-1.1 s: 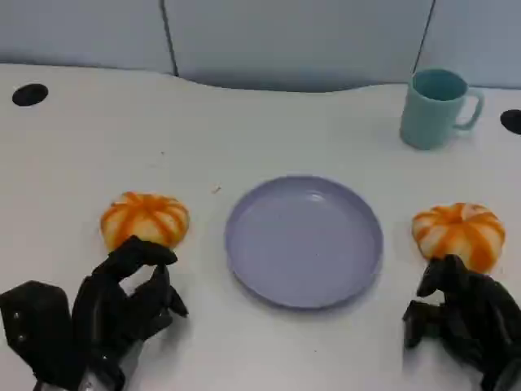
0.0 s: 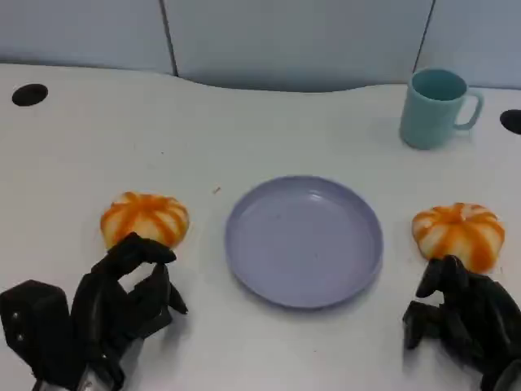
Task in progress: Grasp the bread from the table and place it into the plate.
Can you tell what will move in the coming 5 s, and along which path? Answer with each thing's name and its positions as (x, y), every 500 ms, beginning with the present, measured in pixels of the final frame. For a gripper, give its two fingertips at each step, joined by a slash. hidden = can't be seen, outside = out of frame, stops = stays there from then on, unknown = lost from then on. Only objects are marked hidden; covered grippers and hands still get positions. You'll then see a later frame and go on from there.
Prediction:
orange striped bread: (145, 223) (145, 223) (145, 223) (145, 223) (145, 223) (145, 223) (145, 228) (150, 224) (183, 188) (257, 181) (296, 208)
left gripper: (186, 311)/(174, 257) (192, 288)/(188, 224) (174, 274)/(183, 202) (150, 261)/(173, 182) (136, 253)/(169, 179) (139, 248)/(171, 199) (143, 255)/(169, 213) (151, 252)/(168, 213) (189, 213)/(193, 173) (255, 215)/(268, 166) (285, 238)/(311, 198)
right gripper: (409, 346)/(419, 295) (407, 346)/(417, 294) (403, 347)/(413, 295) (400, 347)/(410, 295) (398, 350)/(408, 298) (399, 354)/(409, 302) stops

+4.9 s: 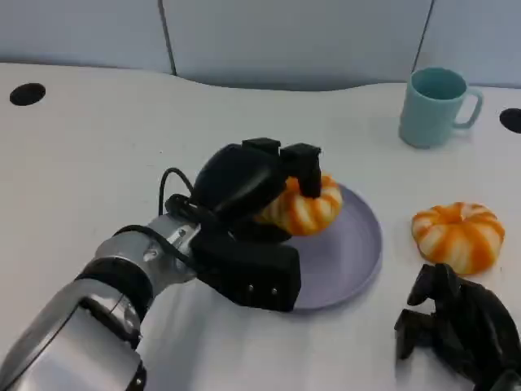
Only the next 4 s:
orange striped bread: (297, 204) (294, 224) (295, 236) (295, 242) stops
left gripper: (287, 235)/(312, 194) (275, 248)/(311, 213) (273, 254)/(319, 212) (288, 249)/(320, 172) (262, 232)/(278, 155) (226, 248)/(204, 194) (207, 307)/(188, 254) (203, 330)/(185, 277) (209, 329)/(195, 275)
right gripper: (401, 357)/(410, 303) (400, 358)/(409, 305) (399, 359)/(408, 305) (397, 359)/(406, 305) (400, 361)/(408, 307) (402, 361)/(410, 307) (403, 365)/(412, 310) (406, 367)/(415, 312) (413, 361)/(421, 307)

